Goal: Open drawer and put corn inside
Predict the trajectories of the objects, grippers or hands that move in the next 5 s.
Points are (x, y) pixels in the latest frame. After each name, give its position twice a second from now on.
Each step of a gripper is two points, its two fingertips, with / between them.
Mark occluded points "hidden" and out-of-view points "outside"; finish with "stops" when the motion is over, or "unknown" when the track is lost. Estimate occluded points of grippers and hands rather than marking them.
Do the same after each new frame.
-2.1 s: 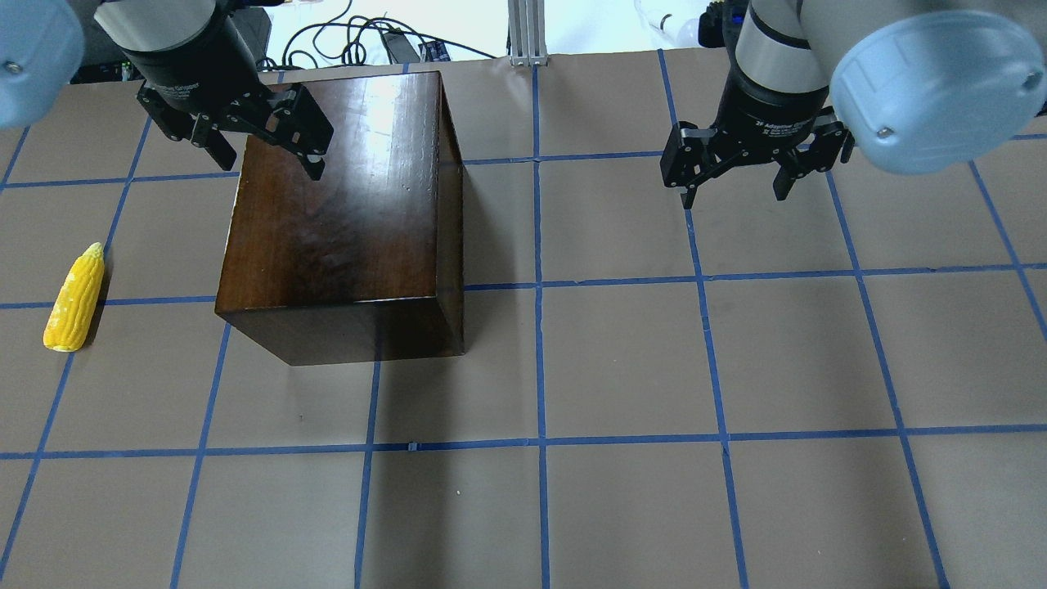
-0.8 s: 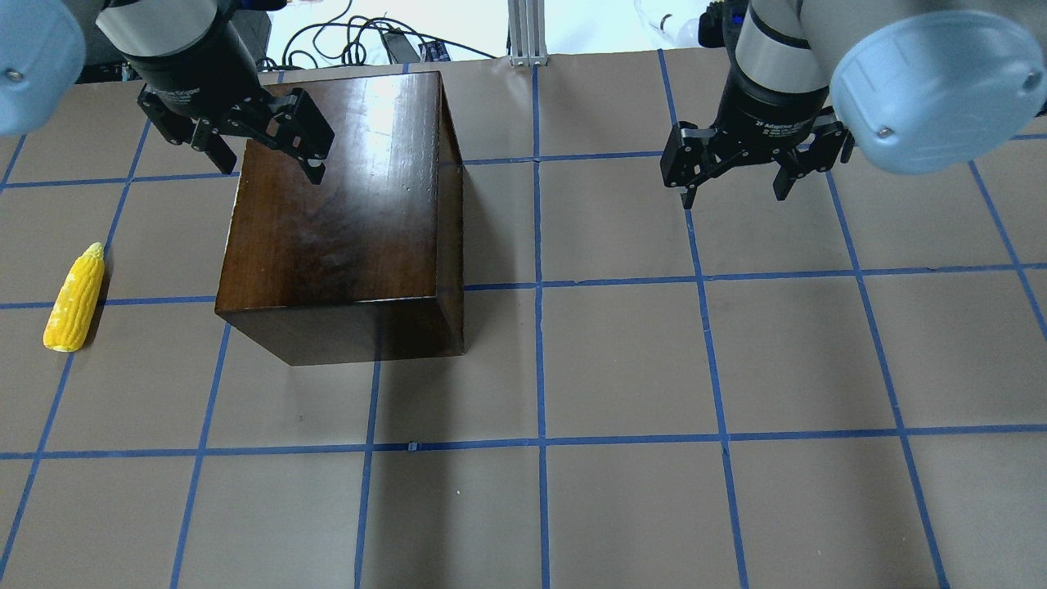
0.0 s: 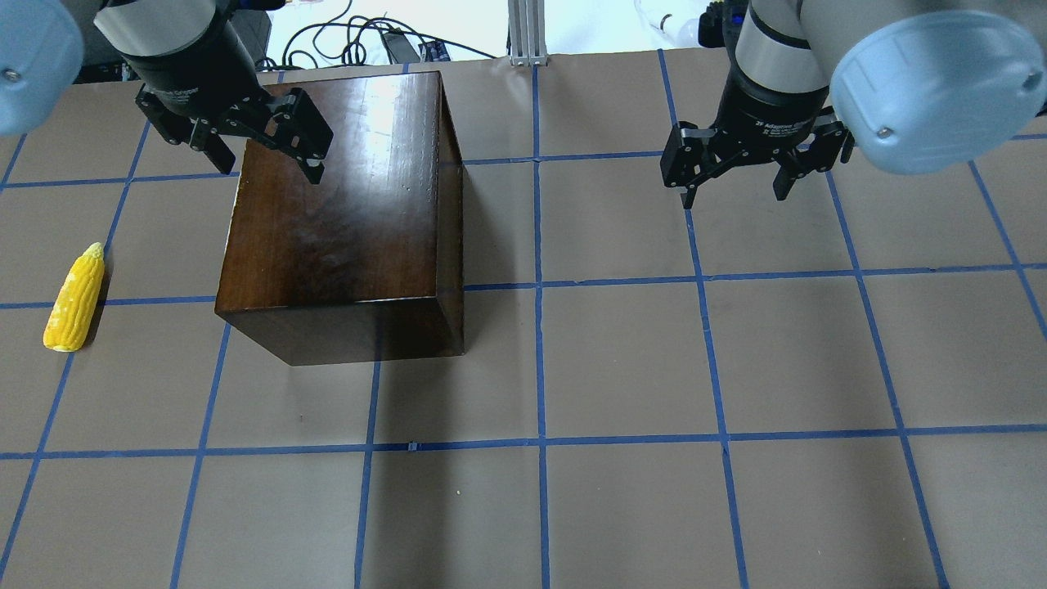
robot's left gripper: (223, 167)/(305, 174) (122, 179)/(202, 182) (72, 202)/(145, 197) (109, 208)/(171, 203) (149, 215)/(203, 212) (171, 224)/(220, 218) (180, 224)/(227, 214) (190, 221)/(238, 206) (195, 223)/(242, 208) stops

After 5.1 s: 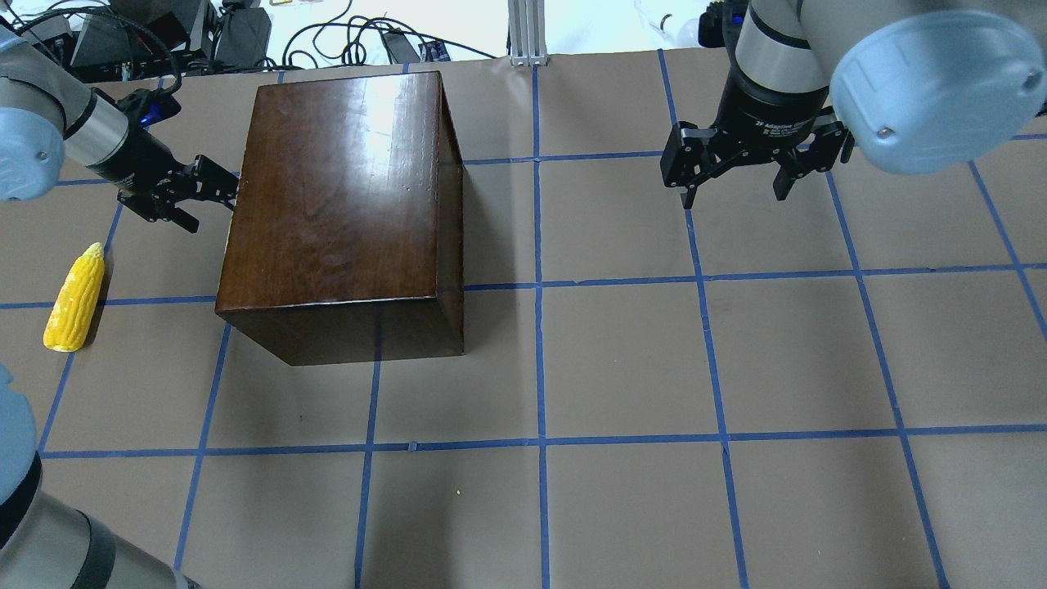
wooden drawer with white handle: hidden (322, 214) (314, 214) (292, 217) (275, 219) (262, 220) (252, 221) (246, 222) stops
robot's left gripper: (201, 228)/(247, 214) (198, 228)/(244, 214) (184, 228)/(230, 214) (170, 230)/(216, 216) (150, 235)/(195, 220) (134, 239)/(178, 224) (128, 241)/(173, 225) (118, 240)/(163, 224) (91, 229)/(140, 214) (26, 246)/(85, 237) (29, 279)/(82, 272)

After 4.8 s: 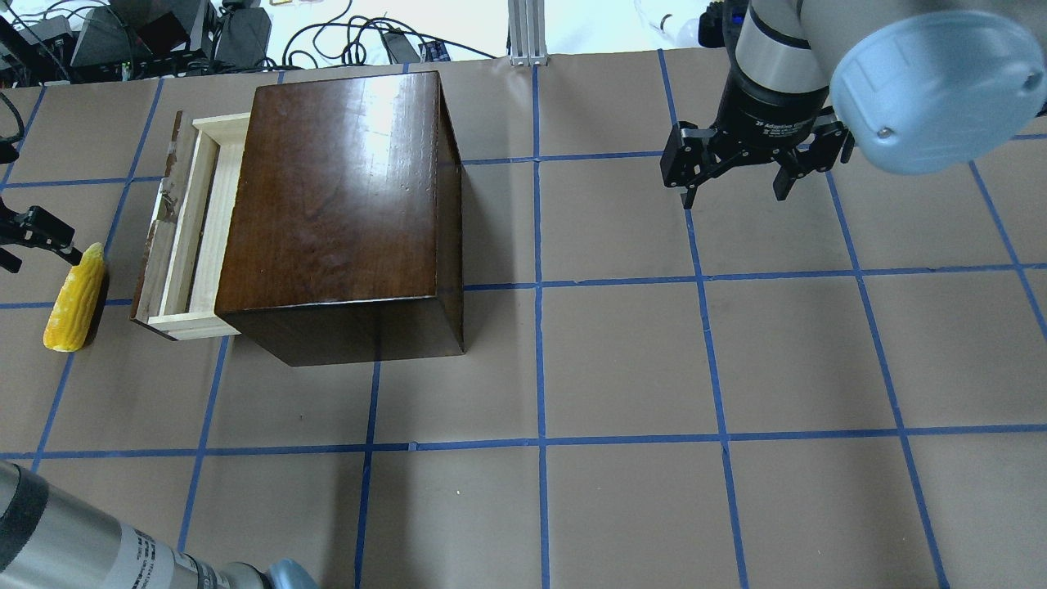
yellow corn cob: (75, 298) (75, 298) (75, 298) (75, 297) (72, 290) (61, 264) (53, 208) (98, 166) (167, 148) (186, 172) (204, 197)
robot's left gripper: (21, 267)/(77, 260) (36, 294)/(86, 289) (55, 310)/(100, 307) (69, 309)/(91, 309) (66, 305)/(86, 304) (44, 277)/(65, 277) (49, 215)/(64, 216) (103, 164)/(119, 164) (167, 155)/(183, 154) (184, 172)/(200, 171) (173, 176)/(212, 173)

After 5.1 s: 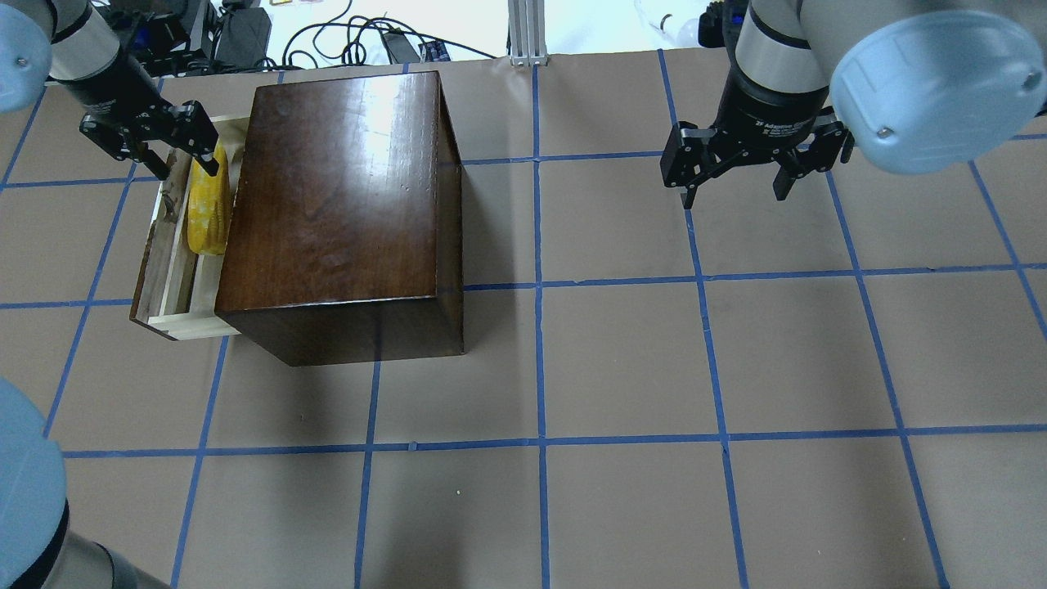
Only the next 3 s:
robot's left gripper: (169, 175)/(214, 171) (159, 169)/(207, 165) (168, 142)/(226, 137) (224, 135)/(302, 134) (246, 162)/(329, 166) stops

